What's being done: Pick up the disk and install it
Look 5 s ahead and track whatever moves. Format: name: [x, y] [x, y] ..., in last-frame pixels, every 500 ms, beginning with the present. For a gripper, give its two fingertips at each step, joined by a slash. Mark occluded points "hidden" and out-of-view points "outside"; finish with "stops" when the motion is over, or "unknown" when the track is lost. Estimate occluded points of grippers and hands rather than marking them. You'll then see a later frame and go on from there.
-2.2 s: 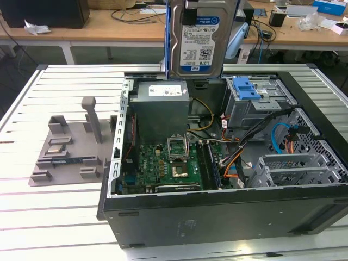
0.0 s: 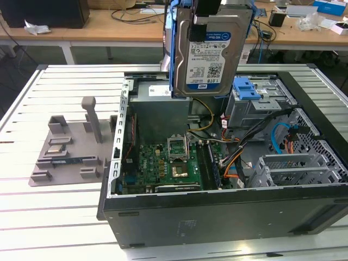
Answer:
hard disk in blue caddy: [209, 52] [214, 57] [218, 63] [222, 68] [225, 72] [228, 77] [231, 83] [233, 86] [236, 89] [238, 91] [240, 90]
black robot gripper: [197, 40]/[197, 35] [201, 46]/[200, 41] [206, 53]/[205, 47] [208, 57]/[207, 51] [211, 62]/[210, 56] [214, 68]/[213, 62] [216, 74]/[215, 68] [219, 79]/[217, 72] [221, 82]/[219, 75] [223, 84]/[222, 77] [226, 84]/[224, 77]

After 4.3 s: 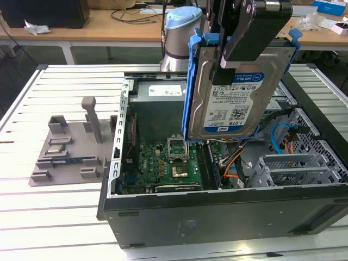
hard disk in blue caddy: [237, 91] [239, 91] [242, 90] [253, 90] [262, 90] [272, 90] [288, 90] [304, 90] [319, 90] [329, 90] [339, 90]
black robot gripper: [222, 84]/[221, 77] [225, 84]/[223, 77] [227, 84]/[226, 77] [239, 84]/[237, 77] [250, 84]/[248, 77] [262, 84]/[259, 77] [278, 84]/[275, 77] [296, 84]/[293, 77] [313, 84]/[309, 77] [325, 84]/[320, 77] [337, 84]/[332, 77]

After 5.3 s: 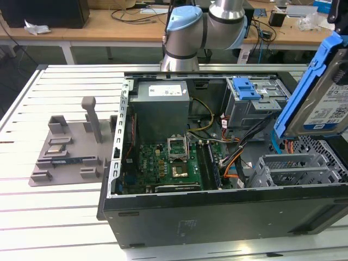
hard disk in blue caddy: [344, 90] [346, 92] [347, 94] [347, 97] [347, 99] [347, 101] [347, 103] [347, 105] [347, 106] [346, 108] [341, 112]
black robot gripper: [343, 84]/[338, 77] outside outside outside outside outside outside outside outside [346, 105]/[341, 99] [340, 110]/[336, 103]

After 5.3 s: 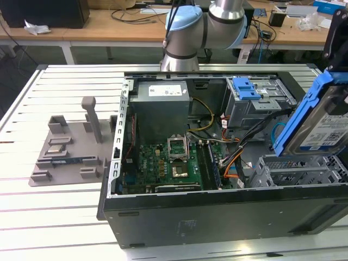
hard disk in blue caddy: [337, 115] [332, 118] [329, 120] [326, 123] [322, 126] [319, 129] [315, 132] [311, 137] [307, 143] [303, 147] [301, 151]
black robot gripper: [335, 114]/[331, 107] [330, 116]/[326, 110] [328, 117]/[324, 111] [325, 120]/[321, 114] [322, 123]/[318, 117] [320, 126]/[316, 120] [317, 129]/[313, 123] [313, 135]/[309, 129] [309, 141]/[305, 134] [305, 145]/[302, 139] [302, 149]/[299, 142]

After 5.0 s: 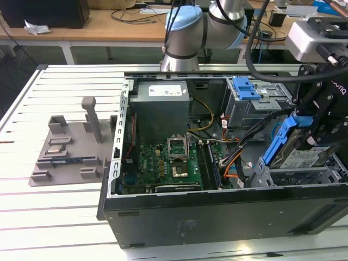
hard disk in blue caddy: [301, 151] [290, 167] [283, 177] stops
black robot gripper: [302, 149]/[299, 142] [303, 150]/[295, 139] [304, 150]/[293, 136] [305, 147]/[296, 135] [307, 144]/[299, 134] [309, 141]/[302, 133] [311, 139]/[304, 132] [314, 136]/[308, 129] [315, 135]/[309, 128] [315, 134]/[308, 128] [313, 132]/[306, 124]

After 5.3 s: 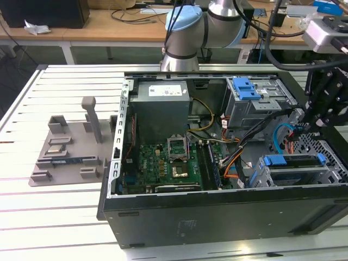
black power cable connector: [304, 130] [304, 130] [304, 131] [305, 131] [306, 135] [307, 138] [308, 142] [308, 145] [307, 148] [307, 150] [306, 153]
black robot gripper: [312, 131]/[304, 122] [309, 131]/[301, 122] [307, 132]/[301, 124] [307, 134]/[302, 128] [308, 138]/[303, 132] [309, 142]/[305, 137] [310, 146]/[306, 141] [310, 149]/[306, 144] [309, 151]/[305, 147] [308, 153]/[305, 149] [308, 156]/[304, 151]

